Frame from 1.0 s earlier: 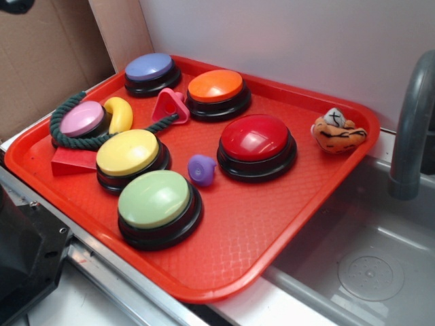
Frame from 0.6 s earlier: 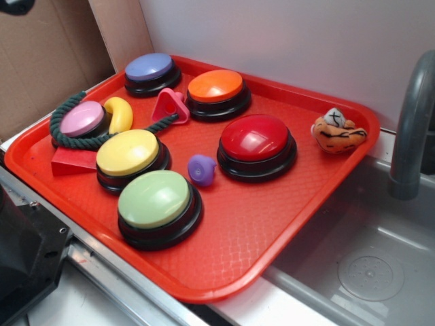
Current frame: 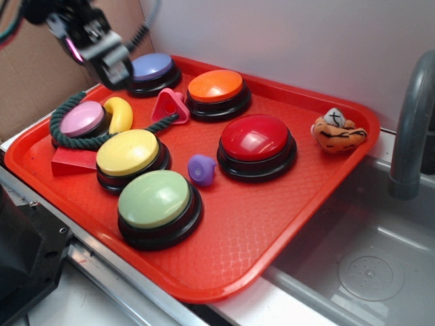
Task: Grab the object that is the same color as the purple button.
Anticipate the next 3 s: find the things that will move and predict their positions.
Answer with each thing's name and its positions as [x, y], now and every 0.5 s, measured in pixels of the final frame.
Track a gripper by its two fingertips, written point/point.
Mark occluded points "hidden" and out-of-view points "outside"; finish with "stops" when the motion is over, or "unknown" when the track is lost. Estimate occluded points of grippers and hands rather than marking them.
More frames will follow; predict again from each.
small purple rubber duck: [202, 170] [202, 170] [202, 170] [202, 170] [202, 170] [189, 137] [175, 104]
robot's right gripper: [102, 69]/[126, 87] [174, 116]/[201, 142] [199, 140]/[225, 172] [198, 151]/[225, 185] [197, 161]/[225, 192] [197, 167]/[219, 189] [185, 125]/[213, 138]

